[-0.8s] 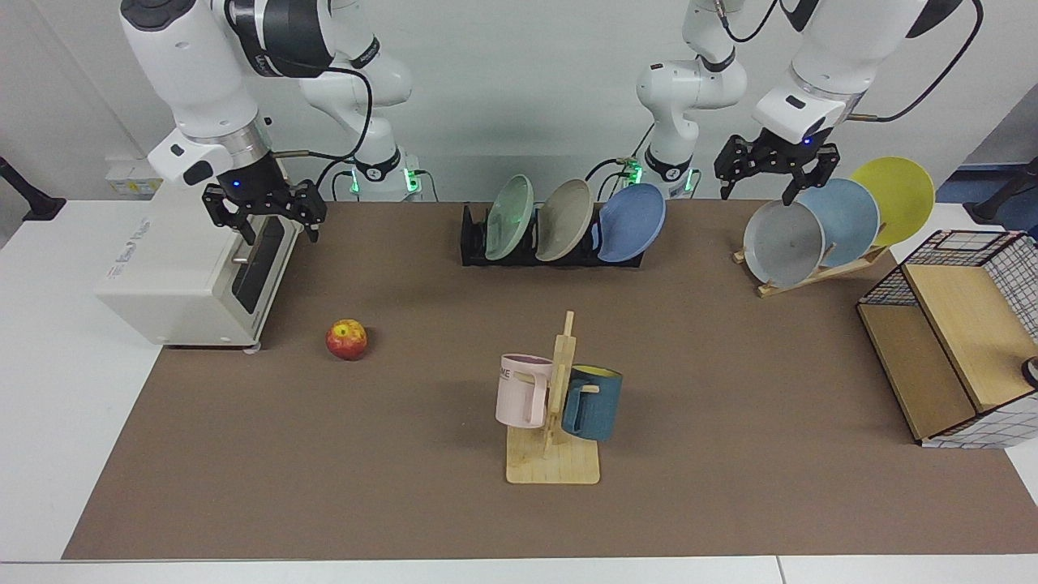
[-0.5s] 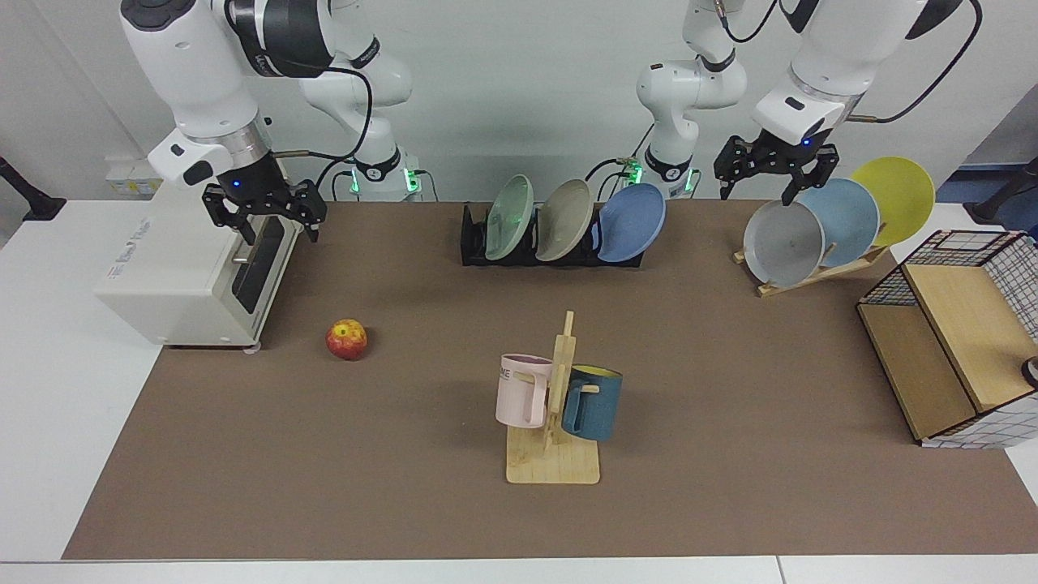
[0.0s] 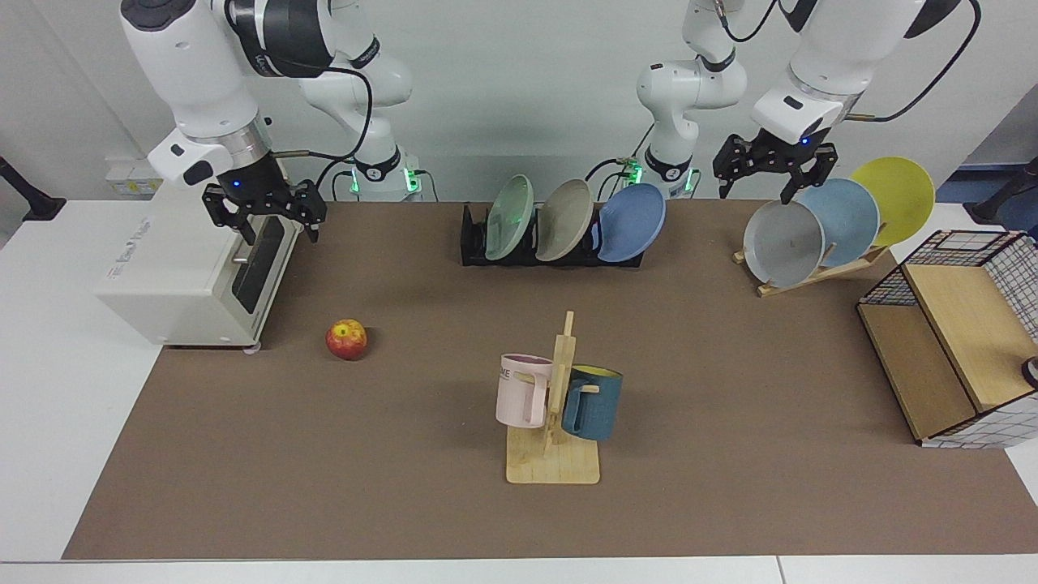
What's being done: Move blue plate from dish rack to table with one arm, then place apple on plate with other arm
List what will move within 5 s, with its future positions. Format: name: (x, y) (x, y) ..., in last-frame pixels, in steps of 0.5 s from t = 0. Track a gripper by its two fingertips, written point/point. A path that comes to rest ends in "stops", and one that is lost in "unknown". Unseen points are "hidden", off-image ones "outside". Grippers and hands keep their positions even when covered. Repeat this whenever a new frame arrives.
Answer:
blue plate: (629, 222) (629, 222) (629, 222) (629, 222) (627, 220) (629, 216) (657, 224) (626, 264) (598, 298) (568, 309) (544, 312)
robot's left gripper: (724, 196)/(781, 201) (707, 196)/(761, 200) (668, 206)/(714, 211) (643, 213)/(685, 220) (642, 210)/(659, 213) (649, 204)/(655, 205) (683, 208)/(689, 209) (650, 258)/(655, 260) (633, 291)/(637, 292) (593, 307)/(598, 308) (577, 301)/(588, 306)
robot's right gripper: (256, 243)/(314, 240) (256, 243)/(314, 240) (256, 243)/(314, 240) (256, 243)/(314, 240) (283, 260)/(340, 255) (299, 305)/(352, 300) (318, 333)/(367, 328) (324, 348)/(370, 344) (328, 348)/(372, 344) (328, 348)/(365, 344) (318, 339)/(358, 335)

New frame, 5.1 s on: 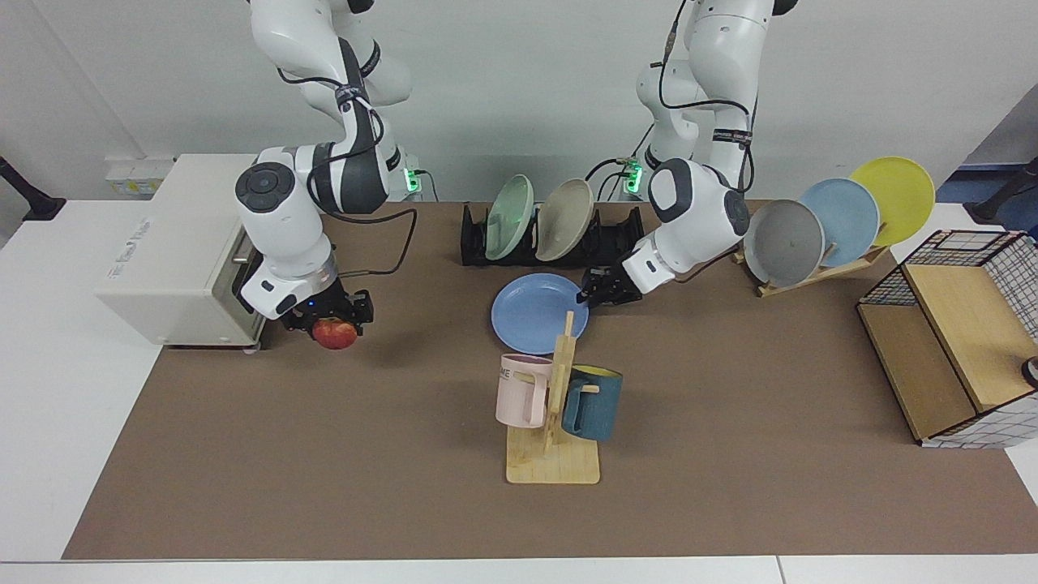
red apple: (334, 329) (340, 328) (390, 314) (443, 303) (502, 298) (536, 306) (542, 318) (546, 316) stops
robot's left gripper: (577, 301)/(588, 306) (598, 296)/(612, 300) (669, 258)/(688, 261) (707, 229)/(747, 234) (703, 223)/(760, 231) (711, 224)/(769, 231) (721, 222)/(779, 226) (724, 219)/(781, 221) (746, 221)/(802, 220) stops
robot's right gripper: (319, 338)/(360, 334) (324, 336)/(366, 331) (361, 329)/(401, 324) (431, 305)/(472, 302) (484, 304)/(522, 305) (520, 310)/(556, 312) (526, 325)/(560, 326) (528, 320)/(562, 321) (526, 312)/(568, 314) (482, 312)/(531, 311) (386, 325)/(441, 318)

